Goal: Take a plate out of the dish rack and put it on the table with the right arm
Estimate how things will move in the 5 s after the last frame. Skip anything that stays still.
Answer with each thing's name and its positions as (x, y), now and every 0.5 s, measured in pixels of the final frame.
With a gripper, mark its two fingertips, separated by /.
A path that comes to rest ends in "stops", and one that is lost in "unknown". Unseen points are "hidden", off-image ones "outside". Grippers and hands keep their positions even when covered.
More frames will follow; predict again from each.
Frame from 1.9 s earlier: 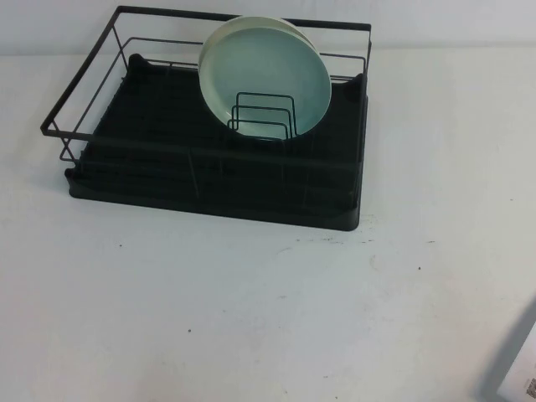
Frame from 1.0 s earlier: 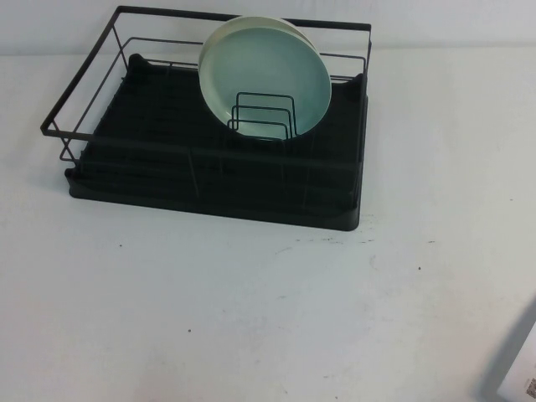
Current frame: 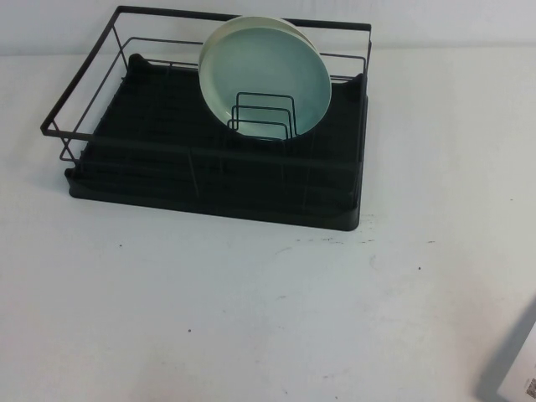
robot's right gripper: outside outside outside (470, 125)/(470, 125) (420, 85)/(420, 85) (402, 61)/(404, 61) (302, 60)/(317, 45) (295, 59)/(312, 42) (297, 63)/(312, 46) (304, 63)/(317, 50) (313, 54)/(315, 51)

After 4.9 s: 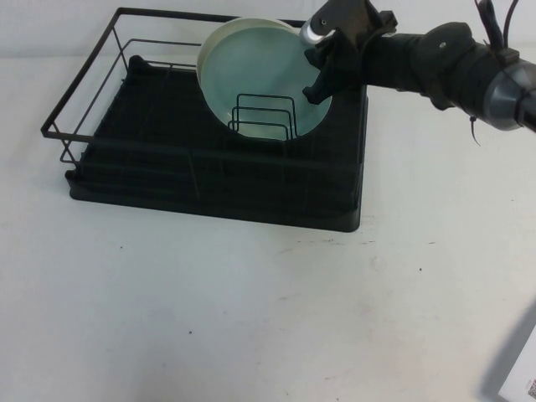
mint green plate: (267, 84) (272, 53) (276, 62) (268, 223) (255, 262) (250, 275) stops
robot's right gripper: (312, 55)/(315, 52) outside (352, 3)/(355, 2) (338, 197)/(341, 197) (318, 247)/(321, 247) (314, 266)/(315, 266) (306, 263)/(332, 264) (377, 223)/(382, 222) outside outside outside

